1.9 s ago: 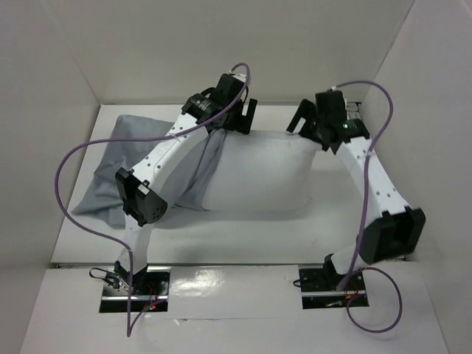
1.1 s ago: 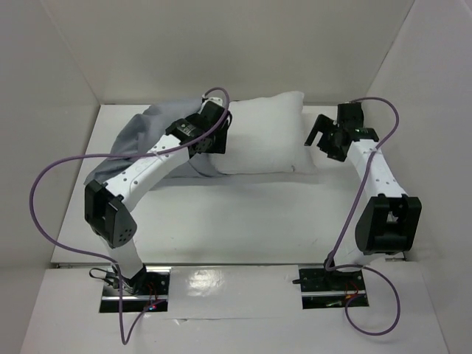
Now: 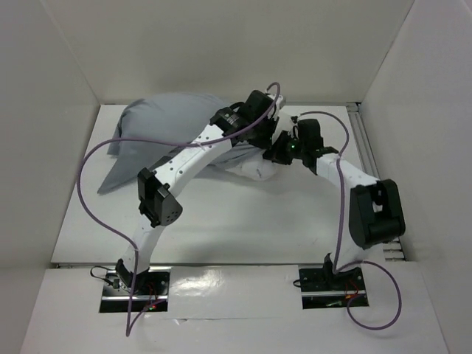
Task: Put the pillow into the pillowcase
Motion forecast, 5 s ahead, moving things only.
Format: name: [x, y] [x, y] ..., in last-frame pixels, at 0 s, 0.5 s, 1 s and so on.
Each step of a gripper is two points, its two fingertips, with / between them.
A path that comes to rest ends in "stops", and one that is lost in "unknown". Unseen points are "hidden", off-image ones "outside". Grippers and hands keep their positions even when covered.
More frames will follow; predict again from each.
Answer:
white pillow: [206, 135] [215, 145] [215, 150] [214, 150] [208, 150] [197, 165] [205, 189] [223, 183] [219, 177] [220, 176] [214, 161]
grey pillowcase: [179, 136] [174, 144] [173, 146] [172, 145] [172, 146] [171, 170] [168, 196] [178, 168] [187, 156] [181, 150] [183, 141]
robot's left gripper: [271, 145]/[271, 145] [242, 136]/[257, 140] [202, 179]/[223, 185] [211, 191]/[227, 195] [210, 186]/[210, 186] [257, 170]/[257, 170] [255, 156]/[255, 156] [244, 131]/[263, 133] [210, 115]/[230, 118] [209, 177]/[226, 182] [247, 173]/[247, 173]
robot's right gripper: [262, 156]/[262, 156] [257, 170]/[270, 177] [267, 180]/[287, 187] [268, 177]/[288, 183] [263, 184]/[282, 189] [254, 177]/[254, 177] [269, 171]/[269, 171] [270, 173]/[290, 177] [305, 147]/[326, 160] [283, 188]/[302, 198] [270, 185]/[270, 185]

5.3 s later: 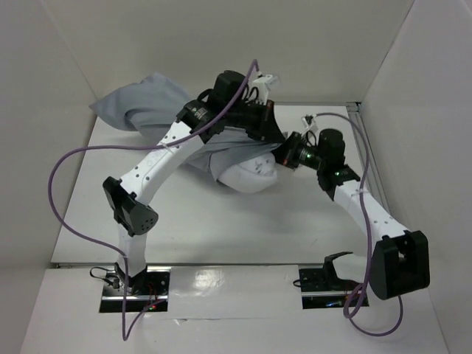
white pillow: [205, 140] [203, 156] [202, 172] [200, 170] [199, 169] [199, 169] [198, 166] [197, 165] [196, 162] [194, 157] [192, 153]
grey pillowcase: [184, 127] [183, 145] [181, 162] [178, 166] [178, 164] [178, 164] [177, 162] [177, 161] [177, 159] [175, 155] [173, 151]
robot's left gripper: [286, 141]/[286, 141] [284, 150]/[284, 150] [251, 160]/[265, 166] [224, 183]/[229, 185] [197, 229]/[213, 236] [212, 227]/[231, 237] [217, 215]/[217, 215] [219, 204]/[219, 204] [209, 221]/[224, 227] [202, 209]/[221, 214] [207, 198]/[207, 198]
robot's right gripper: [262, 156]/[262, 156] [249, 174]/[249, 174] [257, 185]/[264, 188] [272, 193]/[288, 199] [261, 213]/[279, 214] [251, 225]/[268, 223] [251, 218]/[268, 217] [253, 210]/[271, 209] [252, 205]/[252, 205] [248, 191]/[248, 191] [248, 189]/[248, 189]

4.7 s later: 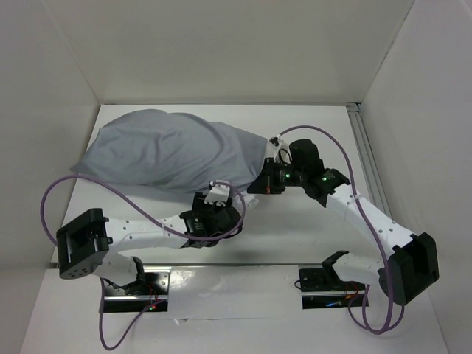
white pillow: [192, 155] [192, 150] [204, 167] [214, 191] [216, 196] [217, 196] [214, 192] [207, 194] [199, 203] [194, 208] [191, 210]
grey pillowcase: [173, 153] [172, 148] [181, 160] [190, 183] [188, 188] [187, 187] [185, 187] [178, 195] [176, 206] [177, 211] [176, 212]
robot's left gripper: [200, 205]/[218, 208] [220, 189]/[220, 189] [274, 168]/[274, 168] [285, 125]/[292, 127] [248, 155]/[267, 162] [247, 191]/[265, 200] [261, 194]/[261, 194] [297, 179]/[297, 179] [296, 181]/[296, 181] [249, 148]/[270, 153] [179, 195]/[187, 195]
robot's right gripper: [248, 190]/[248, 190] [251, 179]/[251, 179] [252, 157]/[252, 157] [277, 170]/[277, 170] [312, 163]/[321, 174] [296, 186]/[310, 195] [278, 197]/[283, 201] [253, 180]/[253, 180] [235, 184]/[235, 184] [265, 181]/[276, 190] [258, 211]/[266, 216]

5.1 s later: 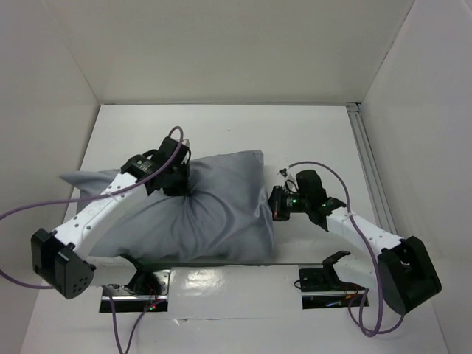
white pillow: [190, 211] [212, 176] [228, 152] [229, 152] [229, 152] [229, 151] [219, 146] [185, 160] [175, 167] [172, 171] [179, 175]
grey pillowcase: [176, 212] [205, 174] [227, 149] [229, 150] [229, 150] [229, 150] [218, 145] [178, 160] [168, 167] [168, 172] [176, 175]
robot's left gripper: [189, 193]/[189, 193] [236, 151]/[236, 151] [231, 197]/[249, 206] [219, 220]/[239, 227] [232, 223]/[235, 224] [233, 222]/[233, 222] [251, 213]/[251, 213] [263, 211]/[263, 211] [235, 164]/[259, 172] [124, 165]/[146, 156] [130, 166]/[150, 156]
robot's right gripper: [255, 216]/[255, 216] [259, 207]/[259, 207] [256, 187]/[269, 194] [270, 190]/[284, 198] [277, 210]/[280, 213] [266, 215]/[269, 218] [242, 205]/[243, 206] [231, 185]/[231, 186] [257, 177]/[271, 188] [230, 167]/[250, 170] [236, 175]/[236, 175]

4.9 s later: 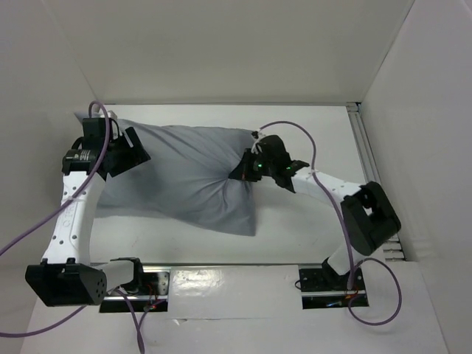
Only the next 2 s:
white pillow: [174, 176] [212, 172] [228, 170] [231, 160] [234, 153]
grey pillowcase: [171, 176] [210, 172] [226, 171] [230, 162] [232, 155]
robot's left gripper: [130, 166]/[149, 157] [146, 166]/[165, 159] [159, 176]/[178, 172] [174, 173]/[192, 169] [166, 144]/[190, 141]
robot's right gripper: [232, 176]/[232, 176] [290, 173]/[310, 180] [289, 162]/[306, 166] [273, 157]/[290, 162] [300, 136]/[327, 145]

